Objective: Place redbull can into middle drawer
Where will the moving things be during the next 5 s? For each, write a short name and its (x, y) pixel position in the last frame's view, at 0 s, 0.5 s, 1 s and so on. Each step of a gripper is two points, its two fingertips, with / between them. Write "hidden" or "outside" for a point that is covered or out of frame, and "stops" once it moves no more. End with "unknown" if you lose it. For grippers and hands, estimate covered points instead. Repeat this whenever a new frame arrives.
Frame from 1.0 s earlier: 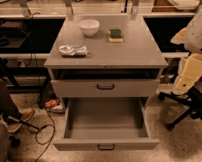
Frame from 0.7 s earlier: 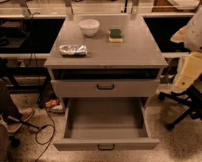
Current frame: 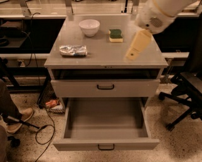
silver redbull can: (73, 51) (73, 51) (73, 51) (73, 51) (73, 51) (73, 51) (73, 51) (73, 51) (72, 50) (75, 49) (83, 47)
robot gripper: (128, 61)/(135, 23) (116, 57)/(128, 24) (106, 57)/(117, 28) (93, 57)/(103, 31) (82, 57)/(92, 32) (76, 58)/(81, 34) (71, 58)/(75, 37) (69, 57)/(72, 42) (68, 56)/(71, 46) (71, 55)/(74, 45) (79, 52)/(82, 43)

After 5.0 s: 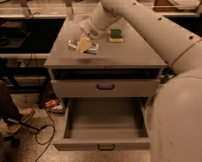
silver redbull can: (83, 47) (95, 57) (98, 65) (98, 81) (98, 98) (98, 110) (102, 115) (105, 118) (105, 119) (103, 120) (102, 122)
robot gripper: (79, 52)/(82, 43) (90, 62)/(93, 53) (93, 70)/(97, 61) (92, 86)/(96, 77) (92, 102)/(95, 93) (92, 114)/(96, 106) (96, 118)/(100, 110) (100, 120)/(104, 114) (100, 121)/(104, 115) (97, 122)/(102, 115) (95, 124)/(101, 115)

